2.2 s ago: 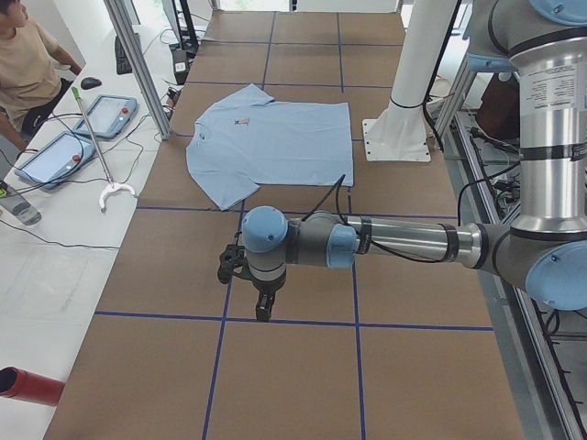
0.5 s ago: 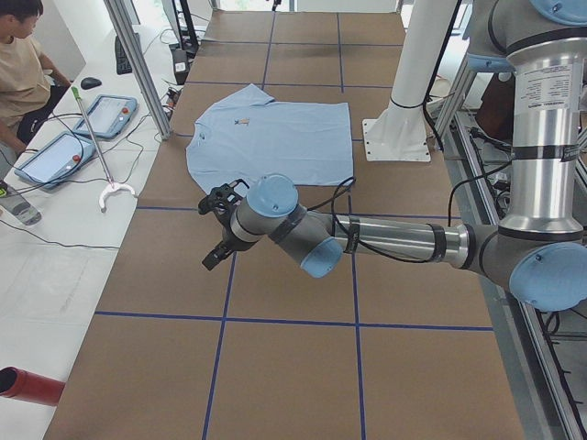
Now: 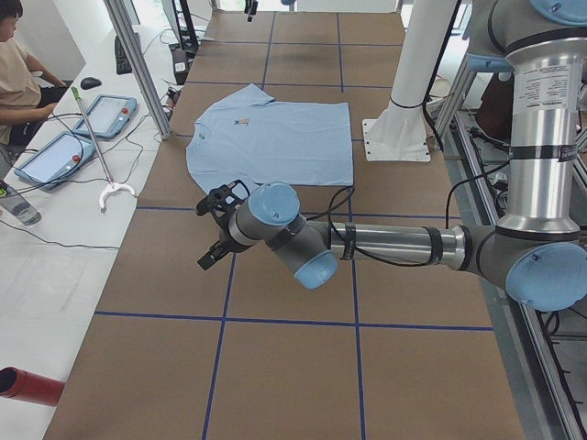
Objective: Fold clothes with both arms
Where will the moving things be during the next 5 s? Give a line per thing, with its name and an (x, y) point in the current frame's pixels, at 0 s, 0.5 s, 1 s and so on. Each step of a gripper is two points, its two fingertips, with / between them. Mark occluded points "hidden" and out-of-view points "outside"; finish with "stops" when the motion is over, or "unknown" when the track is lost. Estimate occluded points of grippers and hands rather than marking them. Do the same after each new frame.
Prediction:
robot's right gripper: (249, 24)/(246, 17) (237, 57)/(239, 51) (242, 83)/(243, 77) (246, 87)/(247, 82) (248, 90)/(249, 85) (250, 90)/(251, 85) (250, 89)/(250, 86) (249, 87)/(249, 87) (244, 88)/(244, 88) (245, 100)/(245, 100) (245, 109)/(245, 109)

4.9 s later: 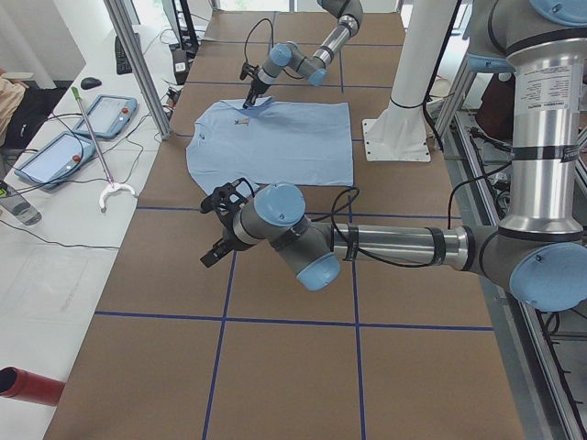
robot's left gripper: (208, 259)/(233, 237) (208, 259)/(233, 237) (208, 259)/(233, 237) (208, 259)/(233, 237) (203, 242)/(227, 221) (206, 209)/(222, 187) (213, 201)/(217, 185) (217, 209)/(219, 196) (221, 212)/(223, 201) (222, 209)/(223, 203) (221, 196)/(221, 195)
robot's right gripper: (245, 108)/(245, 108) (242, 112)/(242, 112) (241, 112)/(241, 112) (238, 113)/(240, 109) (229, 98)/(233, 87) (230, 60)/(231, 51) (233, 40)/(234, 32) stops

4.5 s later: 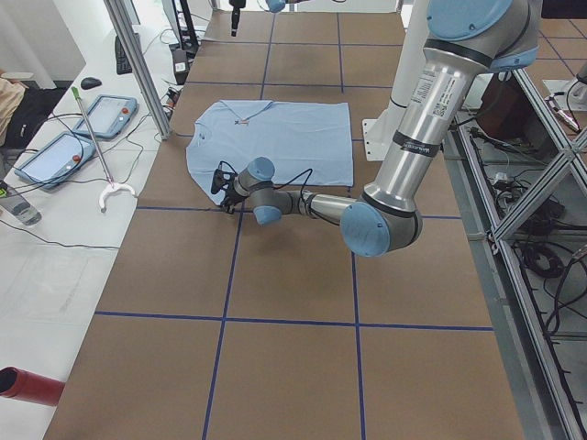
robot's left gripper: (222, 208)/(223, 204) (220, 195)/(220, 194) (230, 168)/(230, 168) (239, 155)/(239, 155) (236, 160)/(236, 160) (236, 157)/(236, 155) (248, 150)/(250, 135) (272, 149)/(276, 130) (309, 160)/(311, 140) (344, 179)/(342, 165) (354, 187)/(351, 177)
robot's right gripper: (234, 39)/(235, 30) (234, 39)/(235, 30) (234, 39)/(235, 30) (234, 39)/(236, 31) (235, 40)/(236, 31) (235, 40)/(236, 31) (245, 47)/(245, 38) (273, 65)/(274, 56) (318, 81)/(320, 72) (334, 87)/(337, 81) (335, 88)/(338, 81)

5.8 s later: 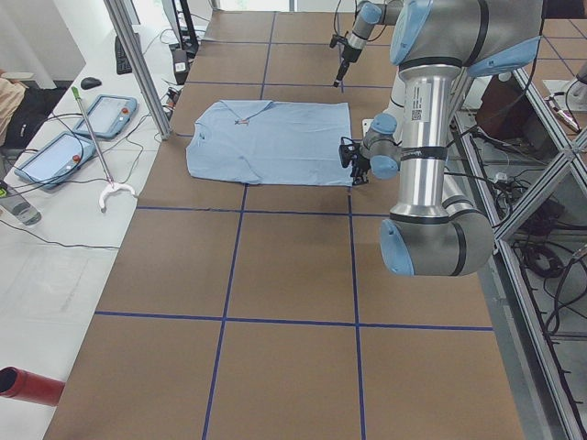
robot's left gripper: (354, 185)/(352, 177) (354, 187)/(352, 179) (353, 187)/(351, 180) (352, 185)/(351, 182) (351, 176)/(351, 176) (351, 168)/(351, 168) (351, 167)/(351, 167) (351, 168)/(351, 167) (351, 167)/(351, 167) (351, 164)/(351, 164) (362, 136)/(362, 136)
robot's right gripper: (335, 88)/(338, 81) (335, 88)/(338, 81) (335, 88)/(338, 81) (335, 88)/(338, 81) (335, 94)/(339, 89) (338, 100)/(342, 96) (342, 106)/(345, 102) (342, 106)/(345, 103) (343, 105)/(343, 105) (343, 101)/(343, 100) (347, 81)/(347, 81)

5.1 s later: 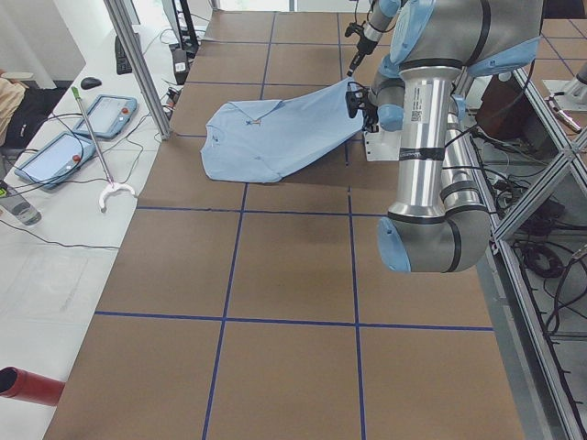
light blue t-shirt: (274, 135) (271, 138) (268, 141) (265, 144) (263, 145) (261, 147) stops
robot's left gripper: (364, 130)/(364, 130) (354, 109)/(354, 109) (306, 114)/(306, 113) (268, 127)/(268, 127) (242, 146)/(242, 146) (226, 168)/(227, 168) (223, 171)/(223, 171) (221, 174)/(222, 173) (228, 175)/(232, 164) (269, 183)/(275, 165) (287, 188)/(290, 177)
robot's right gripper: (348, 77)/(348, 77) (342, 62)/(342, 62) (312, 59)/(312, 59) (275, 70)/(275, 70) (254, 83)/(254, 83) (246, 90)/(246, 90) (244, 89)/(244, 89) (243, 89)/(243, 89) (240, 91)/(244, 85) stops

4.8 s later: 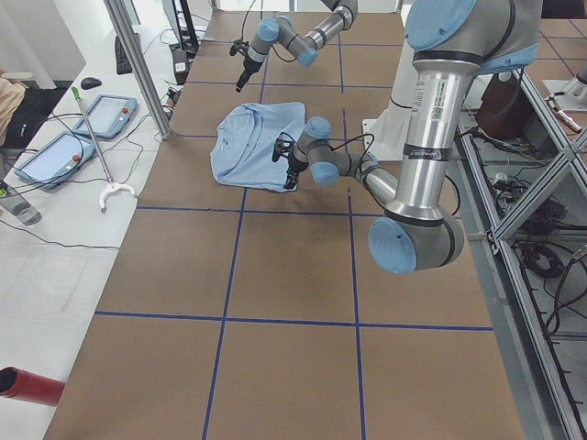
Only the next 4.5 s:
light blue t-shirt: (260, 148) (260, 148) (260, 148) (260, 149) (254, 158) (243, 168) (233, 175) stops
robot's left gripper: (285, 188)/(288, 172) (290, 190)/(291, 181) (293, 190)/(294, 183) (293, 185)/(293, 185) (274, 198)/(274, 198) (214, 215)/(214, 215) (175, 213)/(175, 212) (177, 208)/(185, 197) (181, 204)/(193, 188) (183, 204)/(195, 188)
robot's right gripper: (238, 93)/(246, 83) (238, 93)/(246, 83) (239, 93)/(246, 83) (239, 93)/(246, 83) (239, 93)/(246, 83) (239, 93)/(246, 83) (238, 94)/(245, 84) (238, 105)/(248, 98) (247, 128)/(257, 122) (261, 139)/(269, 132)

